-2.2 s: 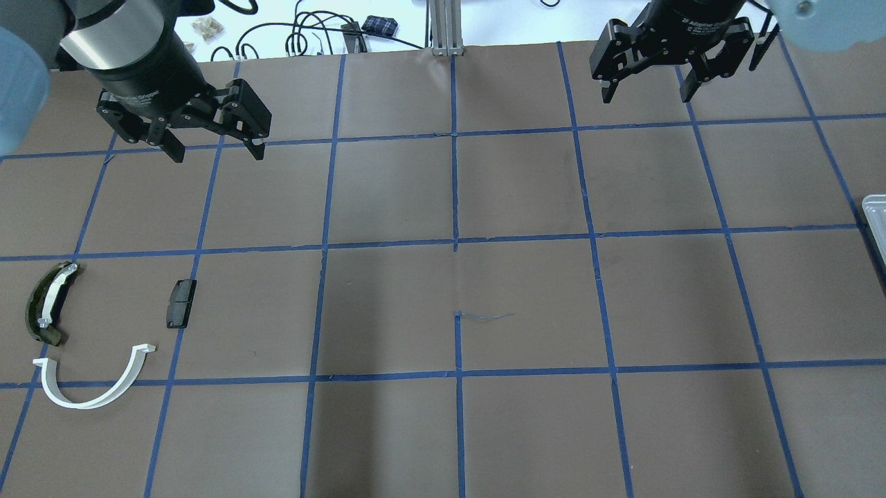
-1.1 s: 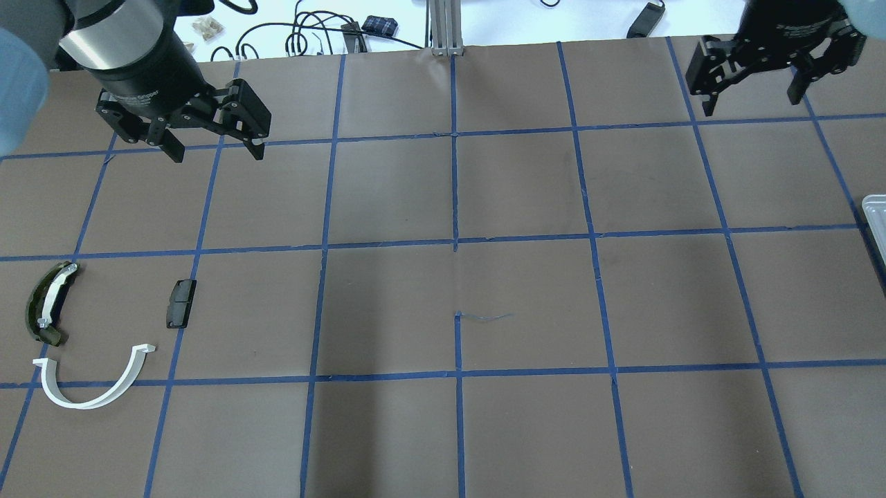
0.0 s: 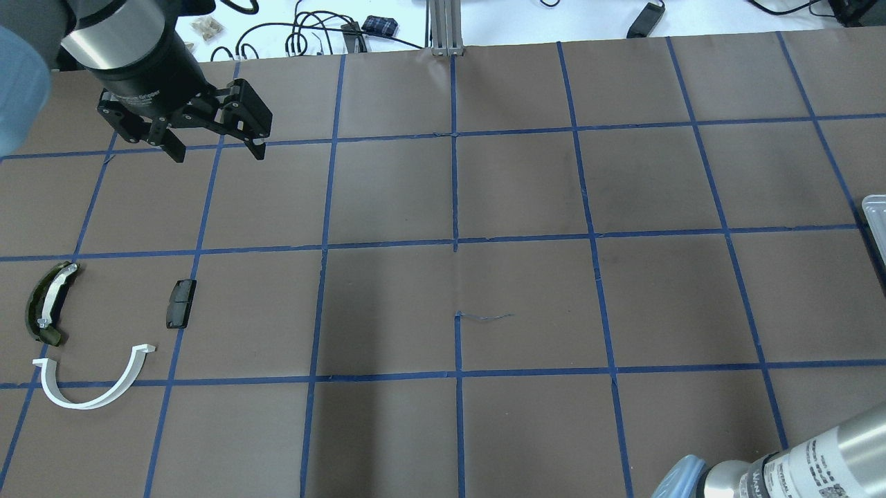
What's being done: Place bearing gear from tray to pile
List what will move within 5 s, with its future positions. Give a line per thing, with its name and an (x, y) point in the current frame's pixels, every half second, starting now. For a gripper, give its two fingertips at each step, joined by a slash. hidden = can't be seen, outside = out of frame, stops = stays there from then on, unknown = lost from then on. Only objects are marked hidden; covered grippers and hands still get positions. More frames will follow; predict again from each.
small black bearing gear: hidden hidden hidden hidden hidden hidden (817, 138) (733, 135) (550, 197) (452, 242) (449, 246)
robot's right gripper: outside outside outside outside outside outside (881, 162)/outside (688, 145)/(705, 142) (532, 205)/(548, 205) (444, 243)/(460, 245) (444, 231)/(483, 232)

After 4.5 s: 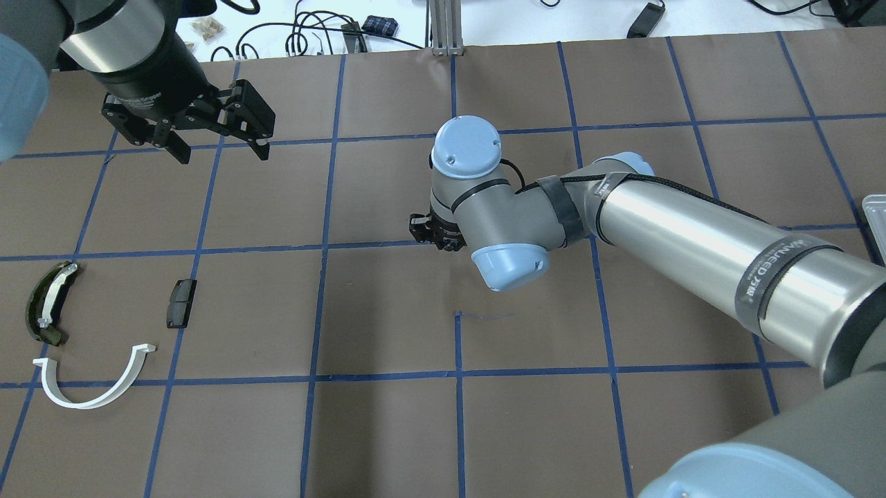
small black bearing gear: (447, 245) (450, 246) (450, 246) (450, 246) (450, 246) (450, 246) (450, 246) (446, 236) (416, 222) (315, 208) (210, 213)
robot's left gripper: (192, 158)/(264, 154) (193, 159)/(264, 155) (246, 154)/(311, 145) (357, 179)/(412, 170) (408, 211)/(458, 207) (424, 235)/(470, 232) (430, 250)/(469, 247) (445, 244)/(458, 243) (419, 223)/(432, 222) (306, 202)/(318, 203) (207, 209)/(219, 211)
robot's right gripper: (444, 244)/(459, 245) (446, 228)/(488, 228) (537, 171)/(591, 171) (669, 156)/(725, 146) (820, 191)/(871, 172) outside outside outside outside outside outside

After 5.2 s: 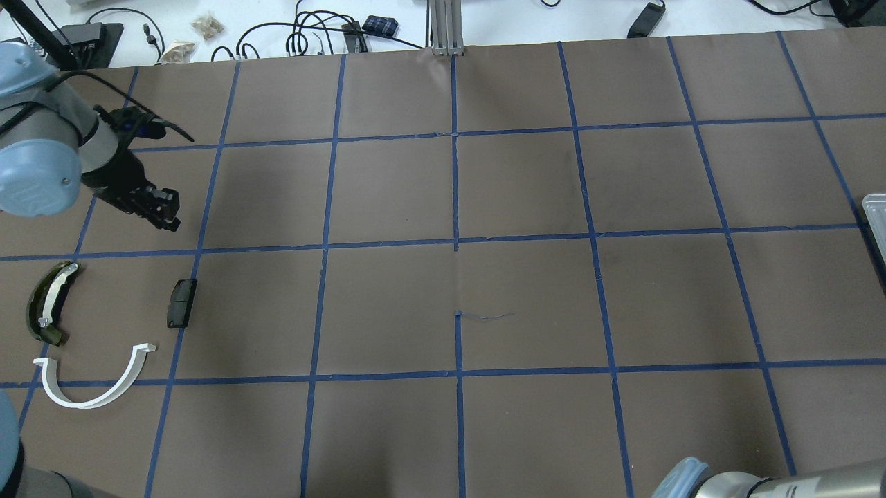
small black bearing gear: (168, 224) (118, 267) (121, 278) (124, 280) (127, 282) (129, 282) hidden hidden hidden hidden hidden
small black bearing gear: hidden (685, 205) (580, 219) (526, 236) (472, 254) (450, 261) stops
robot's left gripper: (164, 225)/(176, 227) (111, 269)/(121, 270) (117, 277)/(128, 278) (106, 249)/(138, 254) (158, 199)/(192, 204) (255, 188)/(293, 188) (360, 210)/(399, 203) (406, 235)/(443, 224) (420, 249)/(455, 234) (426, 257)/(457, 243) (431, 265)/(459, 252)
robot's right gripper: outside (710, 204)/(715, 199) (529, 223)/(536, 221) (452, 246)/(459, 244) (449, 238)/(481, 229) (532, 163)/(592, 151) (609, 146)/(683, 136) (608, 153)/(681, 145) (596, 159)/(668, 151) (596, 158)/(668, 151) (596, 150)/(669, 144)

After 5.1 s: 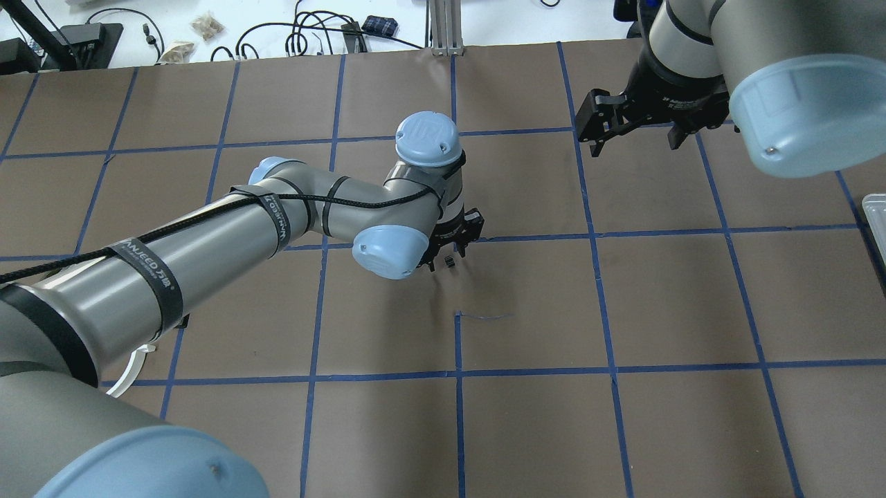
small black bearing gear: (450, 261) (443, 256) (380, 232) (282, 227) (212, 249) (143, 270) (134, 275) (140, 278) stops
robot's left gripper: (433, 266)/(460, 253) (444, 260)/(451, 257) (368, 228)/(375, 226) (202, 238)/(209, 238) (109, 278)/(115, 279) (122, 277)/(128, 277) (135, 276)/(140, 276) (129, 271)/(143, 271) (115, 224)/(155, 225) (140, 152)/(197, 148) (170, 135)/(241, 134)

